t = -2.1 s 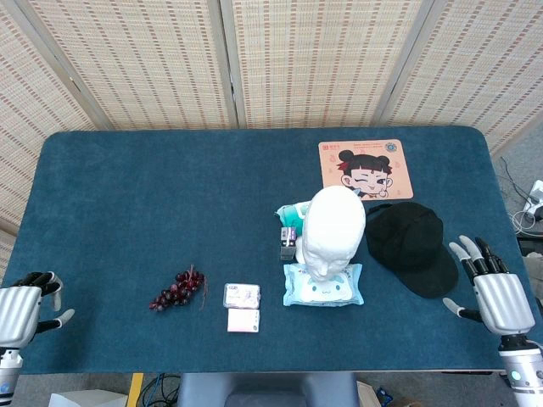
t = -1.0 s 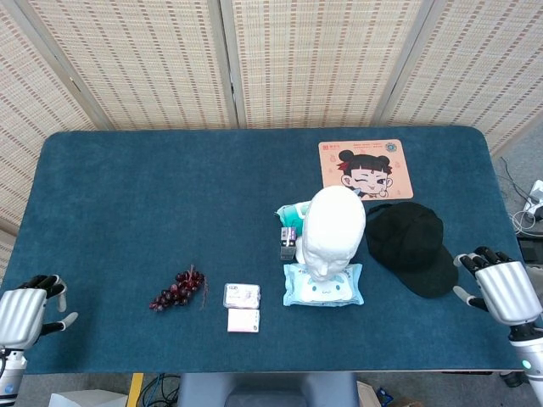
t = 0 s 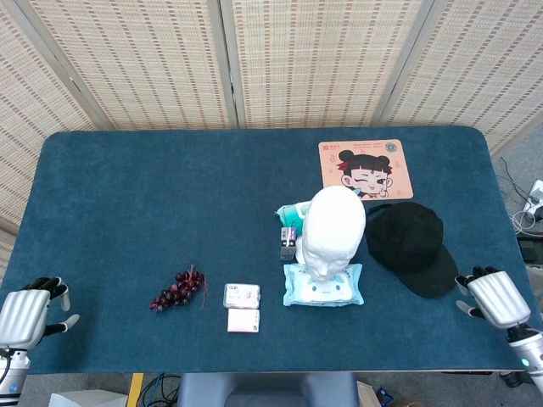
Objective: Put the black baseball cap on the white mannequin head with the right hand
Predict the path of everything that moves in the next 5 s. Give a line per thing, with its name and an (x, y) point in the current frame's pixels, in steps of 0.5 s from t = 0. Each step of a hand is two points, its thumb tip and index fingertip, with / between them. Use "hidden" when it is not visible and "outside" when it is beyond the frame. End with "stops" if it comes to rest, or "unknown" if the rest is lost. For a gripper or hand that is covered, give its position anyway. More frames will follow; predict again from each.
black baseball cap: (411, 248) (411, 248) (411, 248) (411, 248) (408, 241) (404, 230) (400, 214) (400, 209) (400, 203) (399, 198) (399, 193)
right robot hand: (456, 302)/(461, 288) (457, 299)/(460, 284) (454, 297)/(454, 280) (447, 295)/(445, 278) (440, 289)/(438, 271) (434, 278)/(434, 259) (423, 258)/(428, 241) (426, 252)/(433, 235) (431, 244)/(436, 229) (434, 236)/(438, 225) (436, 228)/(440, 220)

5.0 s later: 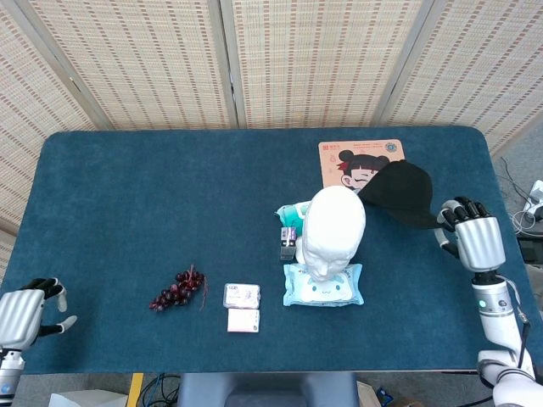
black baseball cap: (399, 193) (393, 187) (386, 173) (361, 166) (335, 182) (335, 211) (334, 234) (336, 243) stops
right robot hand: (436, 228)/(440, 220) (419, 206)/(423, 198) (417, 192)/(421, 184) (392, 192)/(394, 182) (368, 216)/(369, 206) (363, 252)/(362, 243) (350, 289)/(345, 279) (346, 299)/(342, 292) (347, 301)/(343, 294) (347, 301)/(341, 292) (353, 303)/(338, 280)

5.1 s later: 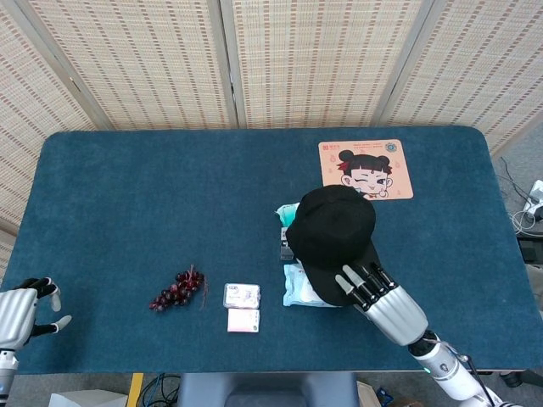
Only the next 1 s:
right robot hand: (354, 304)/(337, 277) (372, 300)/(356, 267) (408, 293)/(403, 251)

